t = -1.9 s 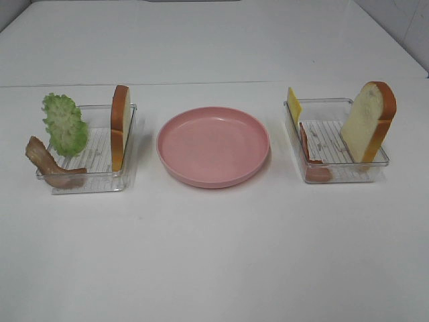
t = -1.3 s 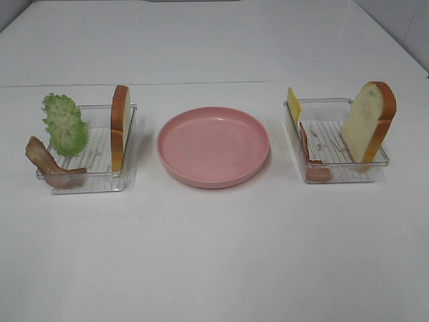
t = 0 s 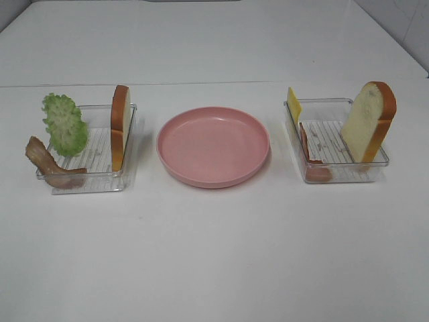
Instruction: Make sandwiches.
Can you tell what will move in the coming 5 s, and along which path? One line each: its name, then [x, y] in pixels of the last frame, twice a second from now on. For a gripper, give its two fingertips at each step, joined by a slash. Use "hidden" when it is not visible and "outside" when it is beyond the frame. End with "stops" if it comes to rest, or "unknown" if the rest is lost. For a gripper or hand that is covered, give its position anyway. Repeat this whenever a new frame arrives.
bread slice: [121, 128] [121, 128] [121, 128] [121, 128] [121, 128] [121, 128] [121, 128] [119, 130] [118, 109] [141, 65] [208, 99]
left gripper: outside outside outside outside [47, 68]/[95, 69] [83, 93]/[128, 97] [97, 116]/[135, 120] [109, 114]/[130, 119] [103, 85]/[124, 91] [114, 41]/[140, 45] [181, 84]/[202, 81]

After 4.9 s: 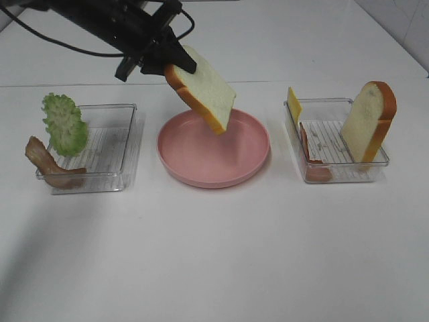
bread slice: [200, 89] [228, 125] [227, 130] [221, 135] [218, 140] [215, 144] stops
left gripper: [172, 74]/[194, 72] [204, 111]/[224, 108] [203, 115]/[225, 110] [193, 120]/[226, 123] [171, 103]/[209, 106] [148, 84]/[191, 88] outside outside [0, 54]/[42, 53] [12, 97]/[58, 95] [30, 117]/[71, 115]

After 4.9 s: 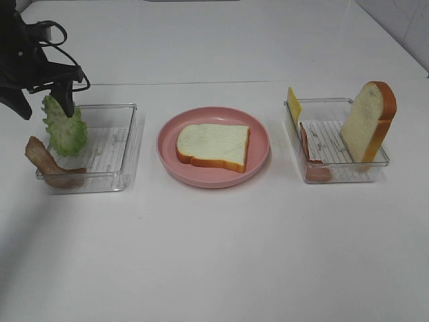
green lettuce leaf: [65, 125] [70, 110] [74, 95] [107, 77] [196, 52] [241, 96] [236, 122] [223, 131] [215, 137] stops
left gripper: [28, 119]/[70, 117] [43, 105]/[72, 103] [58, 91]/[73, 90] [98, 73]/[104, 73] [190, 49]/[194, 48] [237, 93]/[241, 91] [227, 118]/[232, 117] [211, 127]/[215, 125] [188, 122]/[217, 119] [144, 97]/[185, 95] [93, 66]/[139, 66]

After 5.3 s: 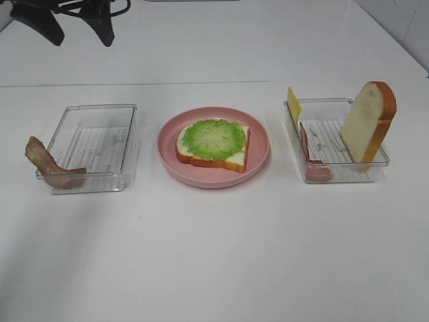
brown bacon strip: [52, 167] [52, 167] [52, 167] [52, 167] [52, 167] [53, 168] [54, 167] [75, 142] [138, 91] [212, 101] [241, 119]
left gripper: [58, 46]/[109, 46] [0, 88]/[39, 87] [0, 125]/[29, 125] [3, 137]/[44, 140] [17, 144]/[46, 147] [32, 150]/[49, 154] [42, 154]/[50, 157] [64, 129]/[70, 130] [131, 78]/[136, 76] [211, 88]/[215, 83] [234, 109]/[237, 105]

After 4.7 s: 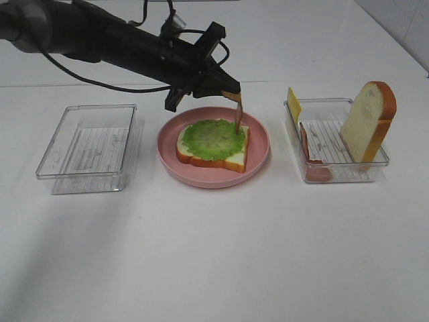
brown bacon strip: [237, 107] [244, 125] [229, 131] [214, 136] [210, 138] stops
left gripper: [237, 94]/[240, 89] [232, 117]/[236, 112] [215, 123]/[219, 120] [197, 128]/[203, 125] [178, 117]/[215, 101] [121, 67]/[167, 62] [59, 44]/[115, 45] outside outside outside outside

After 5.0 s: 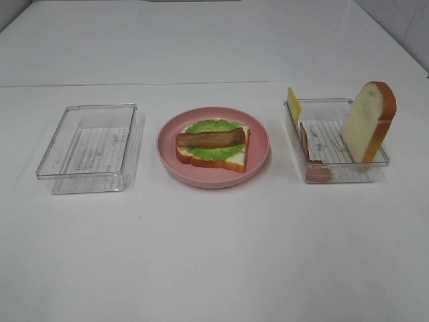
reddish bacon strip: [311, 158] [311, 158] [311, 158] [311, 158] [311, 158] [312, 158] [312, 158] [293, 133] [234, 69] [179, 83] [191, 119]
right gripper: outside outside [379, 48]/[425, 60] [319, 90]/[359, 96] [289, 129]/[326, 131] [294, 133]/[319, 135] [299, 137]/[312, 139] [289, 114]/[293, 116] [242, 48]/[246, 53] [184, 62]/[188, 67] [204, 106]/[207, 110]

